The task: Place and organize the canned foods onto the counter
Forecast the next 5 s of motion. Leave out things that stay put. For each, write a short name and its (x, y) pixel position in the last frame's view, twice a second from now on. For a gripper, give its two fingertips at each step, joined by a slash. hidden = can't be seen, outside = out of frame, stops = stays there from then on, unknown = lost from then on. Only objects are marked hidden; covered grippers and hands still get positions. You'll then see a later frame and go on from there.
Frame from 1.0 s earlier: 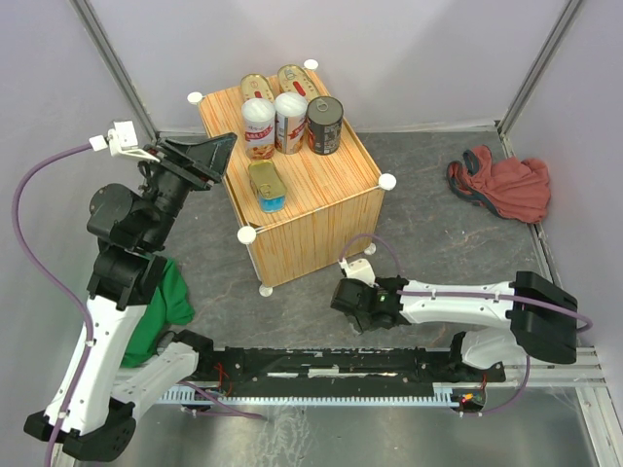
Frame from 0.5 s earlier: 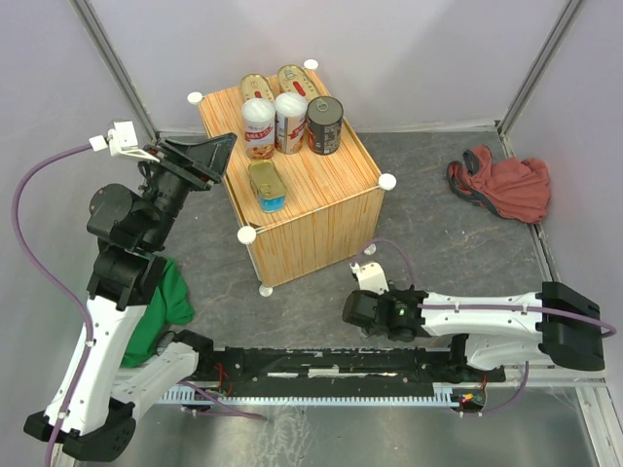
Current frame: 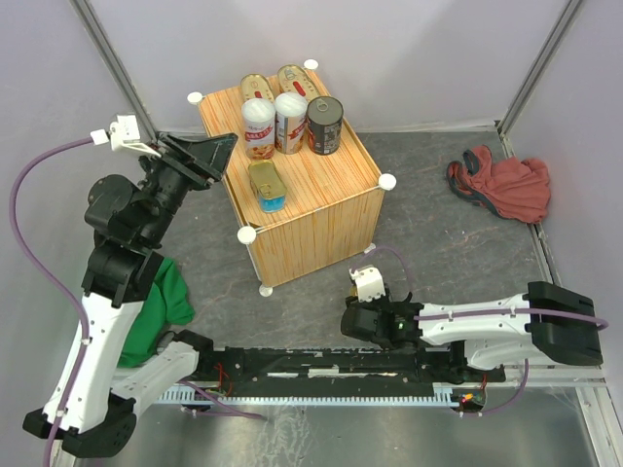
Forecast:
blue rectangular can with gold lid: (361, 300) (358, 297) (349, 288) (348, 260) (335, 209) (318, 183) (309, 178) (304, 175) stops
robot's left gripper: (219, 140)/(234, 134) (214, 145)/(228, 140) (213, 151)/(228, 145) (212, 151)/(226, 145) (214, 151)/(228, 145) (218, 153)/(232, 147) stops
robot's right gripper: (358, 316)/(378, 308) (359, 320)/(379, 310) (344, 305)/(366, 292) (338, 273)/(364, 258) (331, 222)/(358, 210) (312, 191)/(336, 180) (301, 183)/(324, 172) (294, 180)/(317, 169) (294, 178)/(317, 168) (290, 177)/(318, 165) (293, 172)/(323, 161)

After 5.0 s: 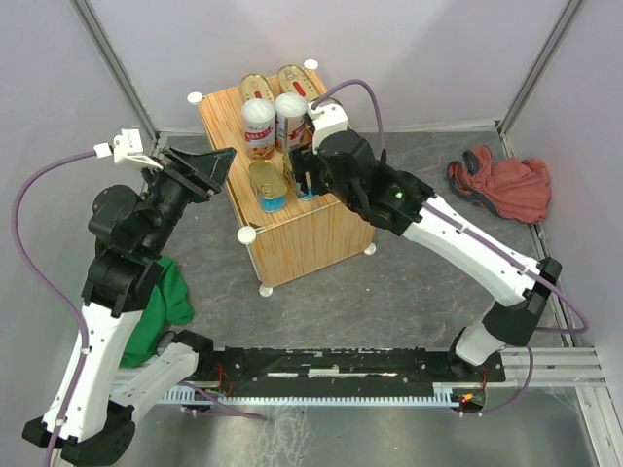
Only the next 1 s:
robot's left gripper: (218, 155)/(233, 148) (210, 162)/(226, 155) (193, 187)/(209, 176)
robot's right gripper: (295, 171)/(325, 159) (390, 161)/(424, 160) (436, 228)/(468, 233)

